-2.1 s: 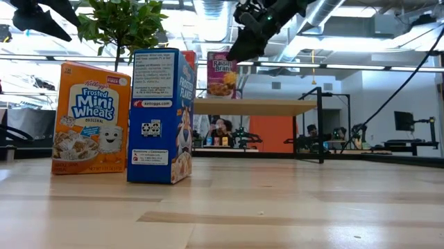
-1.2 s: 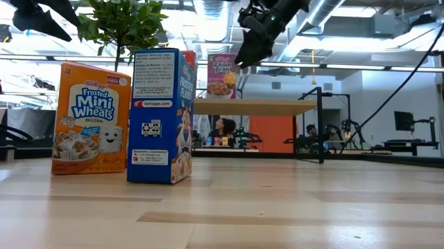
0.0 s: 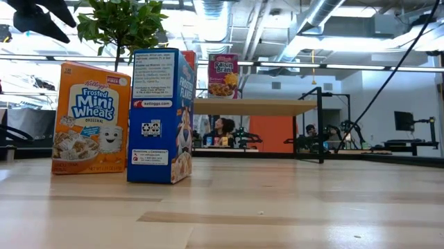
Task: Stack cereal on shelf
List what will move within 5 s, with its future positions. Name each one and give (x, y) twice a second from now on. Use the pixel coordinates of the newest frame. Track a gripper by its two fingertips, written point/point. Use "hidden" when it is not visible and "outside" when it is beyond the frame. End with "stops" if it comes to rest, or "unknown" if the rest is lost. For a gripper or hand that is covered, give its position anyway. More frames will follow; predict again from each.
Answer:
orange Mini Wheats box: hidden hidden hidden hidden hidden hidden hidden hidden (183, 62) (208, 70) (232, 78)
robot's right gripper: outside (159, 19)/(167, 36) (152, 66)/(161, 78) (153, 74)/(164, 87) (154, 90)/(163, 99) (152, 96)/(160, 105) (154, 97)/(159, 104) (155, 98)/(159, 103) (207, 21)/(208, 32) (265, 7)/(267, 12) (264, 64)/(264, 67)

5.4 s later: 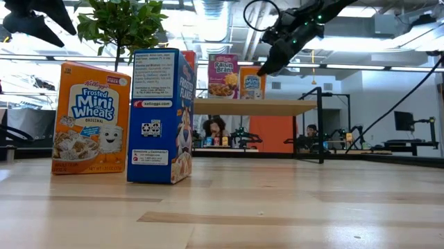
robot's left gripper: (65, 46)/(77, 35) (63, 47)/(75, 37) (60, 48)/(73, 39) (59, 49)/(72, 40) (59, 49)/(72, 41) (59, 49)/(72, 41) (58, 49)/(72, 40) (58, 49)/(72, 40) (56, 51)/(69, 42) (55, 52)/(66, 44) (55, 52)/(66, 44)
robot's right gripper: (259, 77)/(259, 79) (263, 78)/(262, 82) (267, 60)/(268, 64) (264, 50)/(265, 56) (258, 61)/(260, 65) (261, 68)/(263, 70) (267, 54)/(270, 56) outside/(227, 10) outside (92, 17)/(97, 35) (112, 45)/(114, 59)

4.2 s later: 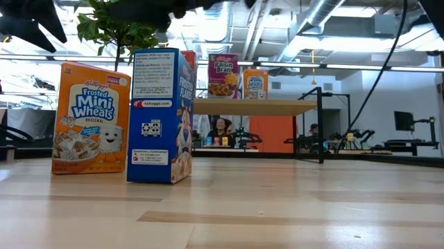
orange Mini Wheats box: (91, 118) (91, 118) (91, 118) (91, 118) (91, 118) (94, 111) (112, 77) (130, 43) (172, 38) (219, 41) (266, 44)
blue Frosted Flakes box: (162, 116) (162, 116) (162, 116) (162, 116) (167, 116) (175, 116) stops
robot's right gripper: outside/(109, 13) (106, 38)/(110, 51) (116, 51)/(118, 64) (111, 23)/(114, 42) (104, 75)/(109, 84) (105, 78)/(109, 87) (110, 72)/(114, 81) (134, 21)/(137, 34) outside outside/(282, 2) (283, 16)/(282, 24)

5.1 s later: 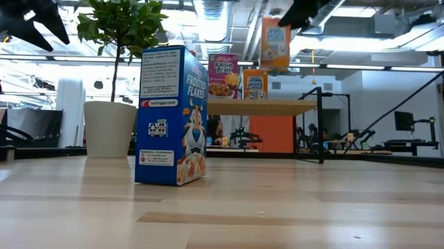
orange Mini Wheats box: (275, 45) (264, 65) (256, 82) stops
robot's right gripper: (278, 25)/(277, 32) (259, 54)/(259, 58) (258, 68)/(258, 71) (261, 68)/(261, 72) (263, 62)/(264, 66) (281, 61)/(281, 66) (273, 70)/(273, 73) (271, 70)/(271, 72) (268, 32)/(268, 35) outside outside/(162, 7)

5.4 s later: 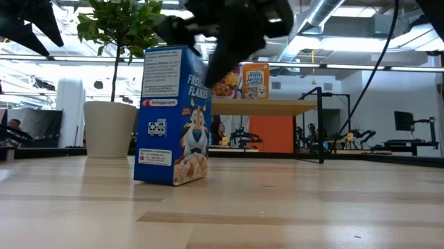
blue Frosted Flakes box: (173, 116) (181, 114) (193, 96) (230, 59) (260, 60) (263, 73) (259, 77) stops
robot's left gripper: (49, 55)/(63, 46) (49, 54)/(63, 46) (49, 54)/(63, 46) (49, 54)/(63, 46) (49, 55)/(63, 46) (49, 54)/(64, 46) (49, 54)/(64, 46) (49, 54)/(64, 46) (49, 54)/(64, 46) (48, 55)/(62, 47) (66, 39)/(78, 27)
robot's right gripper: (204, 80)/(166, 82) (220, 69)/(186, 74) (212, 64)/(191, 71) (242, 14)/(231, 26) (267, 35)/(265, 40) (267, 58)/(265, 61) (263, 59)/(261, 63) (263, 59)/(260, 63) (269, 54)/(266, 58) (300, 4)/(300, 11) outside

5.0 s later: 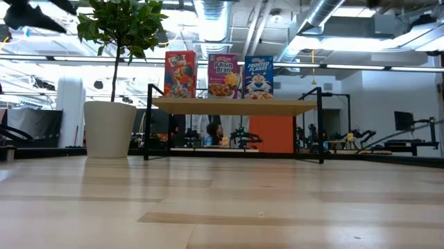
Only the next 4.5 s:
robot's left gripper: (66, 39)/(78, 27) (64, 32)/(64, 9) (81, 50)/(83, 27) (100, 83)/(106, 63) (105, 76)/(101, 54) (106, 95)/(98, 76) (103, 104)/(100, 82) stops
robot's right gripper: outside (340, 14)/(330, 36) (331, 61)/(329, 77) (328, 68)/(329, 82) (347, 13)/(334, 36) (347, 77)/(340, 94) (349, 85)/(343, 103) stops

